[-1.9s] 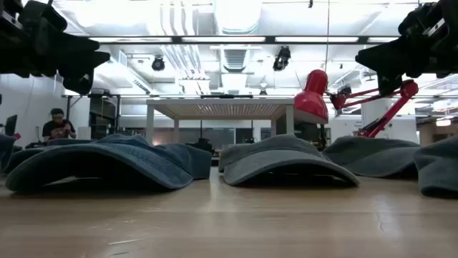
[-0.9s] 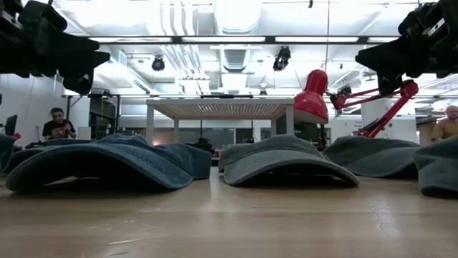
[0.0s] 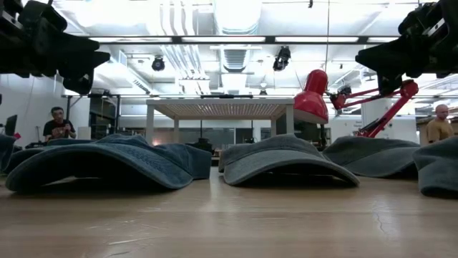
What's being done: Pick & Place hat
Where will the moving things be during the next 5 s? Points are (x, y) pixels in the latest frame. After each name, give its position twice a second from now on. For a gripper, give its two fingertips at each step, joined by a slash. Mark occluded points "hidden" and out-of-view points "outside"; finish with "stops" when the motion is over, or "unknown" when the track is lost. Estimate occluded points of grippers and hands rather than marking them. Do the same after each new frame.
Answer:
robot's left gripper: (106, 59)/(97, 49) (106, 59)/(97, 49) (106, 59)/(97, 49) (106, 59)/(97, 49) (106, 60)/(97, 47) (106, 60)/(97, 47) (106, 60)/(97, 47) (106, 41)/(98, 26) stops
robot's right gripper: (358, 57)/(356, 59) (357, 56)/(355, 60) (356, 62)/(356, 65) (377, 81)/(378, 83) (380, 89)/(384, 95) (397, 113)/(413, 117) (404, 127)/(428, 126) (399, 129)/(424, 128) (395, 144)/(422, 140) (402, 178)/(433, 178) (406, 174)/(419, 174)

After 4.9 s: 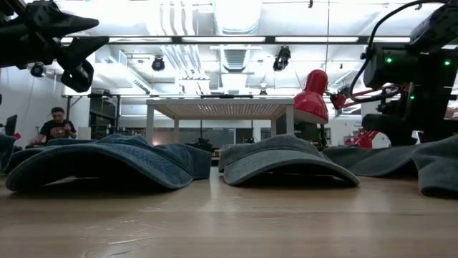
grey baseball cap: (380, 159) (384, 161) (388, 149) (381, 114) (351, 86) (306, 67) (261, 47) (240, 40) (225, 36) (216, 34) (215, 34)
robot's left gripper: (106, 41)/(97, 26) (106, 39)/(97, 24) (106, 34)/(97, 19) (106, 34)/(97, 18) (106, 34)/(97, 18) (110, 37)/(102, 21) (123, 25)/(117, 10) (150, 20)/(151, 8) (169, 22)/(176, 14) (162, 21)/(170, 15) (163, 22)/(171, 15)
robot's right gripper: (402, 172)/(419, 173) (412, 171)/(413, 171) (391, 152)/(391, 152) (388, 117)/(388, 117) (364, 72)/(364, 72) (322, 35)/(322, 35) (268, 39)/(268, 39) (237, 34)/(237, 35) (228, 22)/(228, 22) stops

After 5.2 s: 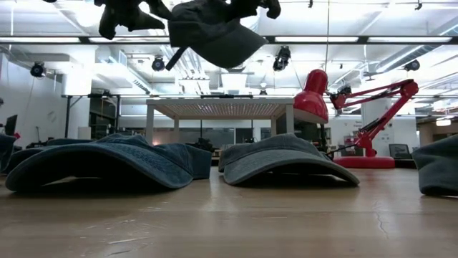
grey baseball cap: (214, 32) (205, 36) (193, 35) (191, 34) (195, 33) (198, 32) (195, 30) (190, 39) (178, 45) (180, 47) (188, 58)
robot's left gripper: (164, 24)/(173, 17) (166, 27)/(180, 11) (162, 32)/(177, 17) (162, 34)/(177, 21) (172, 35)/(181, 24) (182, 27)/(182, 26) (178, 19)/(178, 19) (175, 24)/(175, 24) (166, 21)/(166, 21) (168, 17)/(168, 17) (176, 31)/(176, 31)
robot's right gripper: (226, 20)/(226, 20) (217, 23)/(217, 23) (208, 22)/(208, 22) (202, 14)/(202, 14) (201, 13)/(201, 13) (201, 15)/(201, 15) (203, 22)/(204, 22) (203, 20)/(209, 24) (214, 22)/(222, 27) (236, 31)/(242, 34) (247, 45)/(253, 47)

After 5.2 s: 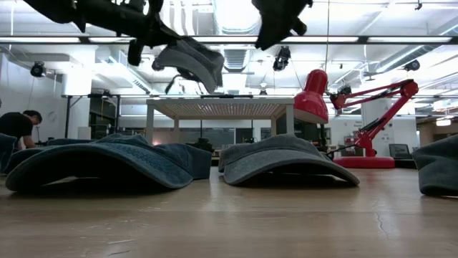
grey baseball cap: (191, 63) (193, 74) (195, 82) (197, 86) stops
robot's left gripper: (180, 38)/(180, 38) (182, 49)/(182, 49) (179, 62)/(179, 62) (180, 77)/(180, 77) (177, 81)/(177, 81) (176, 82)/(177, 80) (174, 83)/(179, 77) (171, 70)/(175, 64) (167, 59)/(170, 53) (159, 40)/(161, 32) (159, 35)/(160, 26)
robot's right gripper: (257, 48)/(261, 50) (276, 28)/(279, 33) (289, 25)/(290, 29) (288, 25)/(289, 28) (288, 24)/(289, 28) (288, 24)/(289, 28) (288, 24)/(289, 28) (288, 25)/(290, 29) (288, 21)/(288, 24) (299, 10)/(297, 16) (354, 12)/(352, 21)

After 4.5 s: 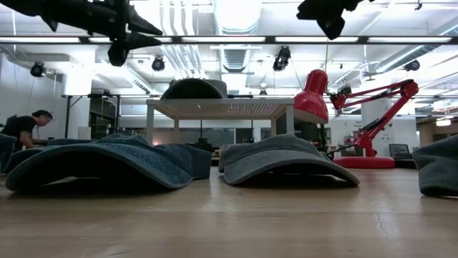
grey baseball cap: (441, 167) (441, 167) (441, 167) (441, 167) (440, 167) (438, 167) (433, 166) (434, 166) (429, 140) (396, 65) (353, 21)
robot's left gripper: (159, 40)/(161, 32) (159, 35)/(160, 26) (160, 39)/(161, 30) (159, 43)/(160, 35) (158, 44)/(160, 36) (158, 44)/(160, 36) (158, 43)/(160, 35) (159, 42)/(160, 33) (159, 41)/(161, 32) (166, 51)/(168, 41) (182, 27)/(182, 17)
robot's right gripper: (299, 10)/(297, 16) (354, 12)/(352, 21) outside outside outside outside outside outside outside (448, 44)/(448, 44) (356, 11)/(356, 11)

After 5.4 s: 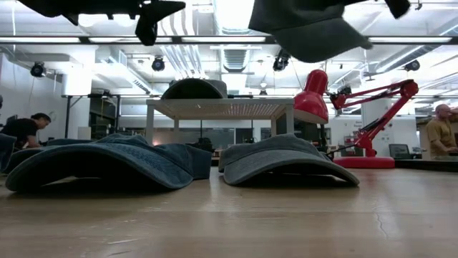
grey baseball cap: (308, 24) (278, 21) (260, 14) (248, 11) (238, 9) (232, 9) (228, 4) (224, 6) (223, 8) (219, 9) (216, 10)
robot's left gripper: (184, 2)/outside (185, 3)/outside (192, 3)/outside (190, 13)/(193, 5) (191, 15)/(194, 5) (193, 8)/outside (193, 7)/outside (199, 3)/outside outside outside outside
robot's right gripper: (326, 9)/(326, 9) outside outside outside outside outside outside outside outside outside outside

